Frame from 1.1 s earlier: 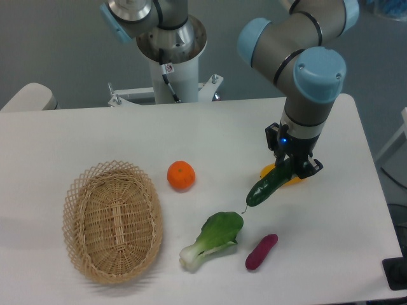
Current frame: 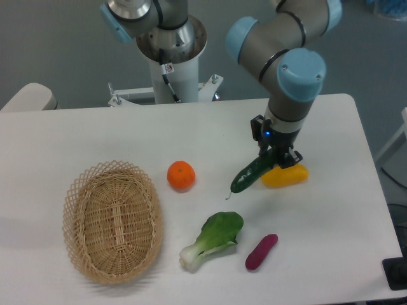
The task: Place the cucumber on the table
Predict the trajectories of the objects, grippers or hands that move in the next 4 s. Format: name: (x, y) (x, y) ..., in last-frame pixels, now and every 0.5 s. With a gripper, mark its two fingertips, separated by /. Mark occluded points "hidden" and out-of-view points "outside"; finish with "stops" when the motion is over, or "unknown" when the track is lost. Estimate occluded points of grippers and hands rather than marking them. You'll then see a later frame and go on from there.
green cucumber: (256, 170) (245, 160) (237, 157) (228, 156) stops
gripper: (270, 162)/(266, 157) (261, 154)/(258, 149) (249, 147)/(246, 142) (239, 149)/(235, 144) (242, 153)/(232, 140) (260, 166)/(238, 141) (303, 176)/(274, 152) (344, 174)/(313, 149) (371, 157)/(344, 131)

